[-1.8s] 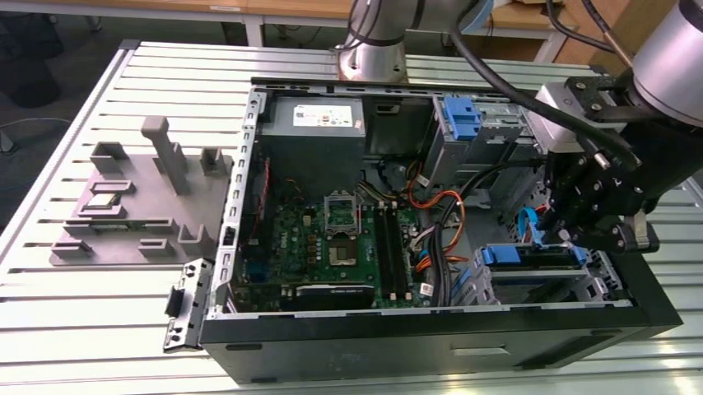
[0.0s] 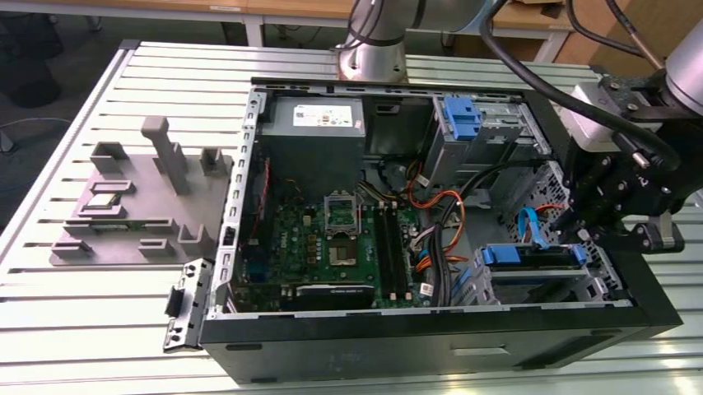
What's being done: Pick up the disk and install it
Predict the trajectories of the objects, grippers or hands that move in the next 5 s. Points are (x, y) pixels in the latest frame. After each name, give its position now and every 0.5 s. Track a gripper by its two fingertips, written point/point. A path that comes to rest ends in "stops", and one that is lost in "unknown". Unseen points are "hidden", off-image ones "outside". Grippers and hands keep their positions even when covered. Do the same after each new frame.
black robot gripper: (551, 226)/(560, 239) (552, 226)/(561, 239) (552, 226)/(561, 239) (552, 226)/(561, 238) (552, 223)/(561, 235) (551, 218)/(559, 230) (550, 214)/(558, 225) (549, 209)/(557, 220) (549, 205)/(556, 216) (552, 202)/(560, 214) (555, 200)/(563, 212)

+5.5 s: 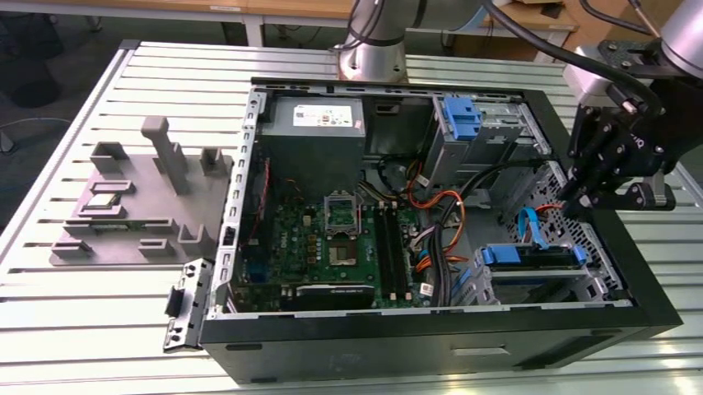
black robot gripper: (558, 197)/(566, 211) (562, 197)/(569, 211) (564, 198)/(570, 212) (565, 199)/(571, 213) (564, 200)/(570, 213) (563, 202)/(568, 215) (560, 206)/(565, 218) (557, 210)/(561, 221) (553, 214)/(557, 224) (550, 218)/(554, 227) (553, 226)/(558, 235)

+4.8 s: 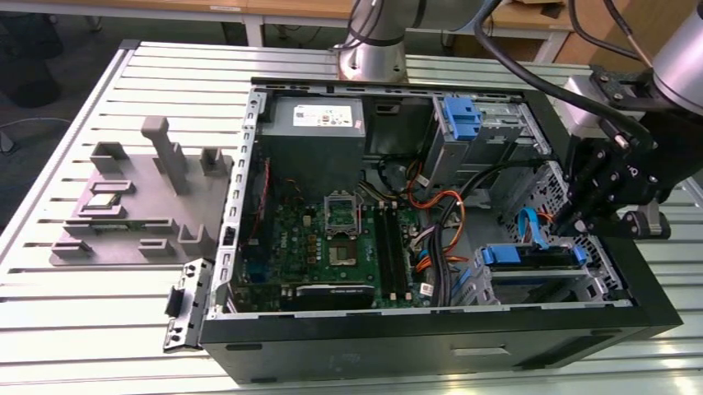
black robot gripper: (552, 225)/(557, 234) (555, 227)/(559, 237) (556, 228)/(560, 238) (556, 228)/(560, 238) (554, 231)/(559, 239) (553, 233)/(557, 240) (552, 235)/(555, 241) (552, 237)/(555, 243) stops

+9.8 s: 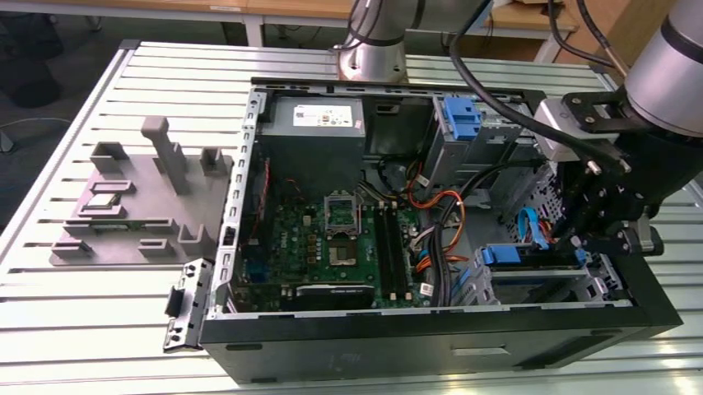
black robot gripper: (550, 235)/(558, 249) (550, 232)/(558, 246) (550, 230)/(557, 244) (548, 230)/(555, 244) (547, 229)/(554, 244) (547, 229)/(554, 244) (547, 229)/(554, 244) (547, 229)/(554, 243) (550, 226)/(556, 240) (552, 223)/(559, 237) (554, 221)/(560, 235)

